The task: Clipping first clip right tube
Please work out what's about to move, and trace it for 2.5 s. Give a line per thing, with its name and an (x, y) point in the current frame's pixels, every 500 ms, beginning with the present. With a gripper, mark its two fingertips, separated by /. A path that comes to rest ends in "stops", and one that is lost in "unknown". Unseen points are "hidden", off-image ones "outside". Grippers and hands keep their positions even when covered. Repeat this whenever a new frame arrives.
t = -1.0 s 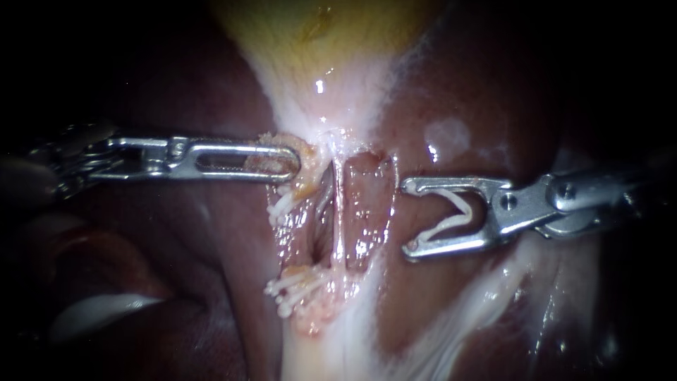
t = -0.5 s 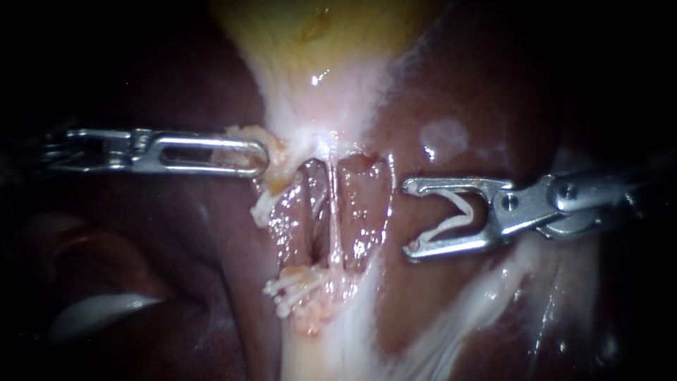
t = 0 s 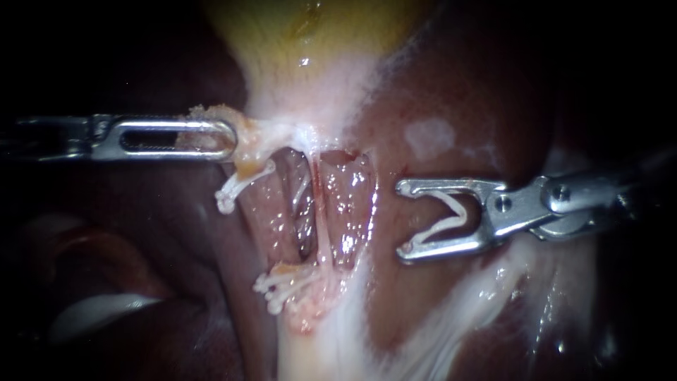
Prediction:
white surgical clip: (437, 218) (383, 220) (341, 228) (324, 237) (326, 269) (328, 288)
right gripper: (399, 187)/(400, 254) (350, 195)/(337, 256) (311, 205)/(301, 260) (291, 218)/(288, 268) (289, 255)/(292, 300) (288, 277)/(295, 319)

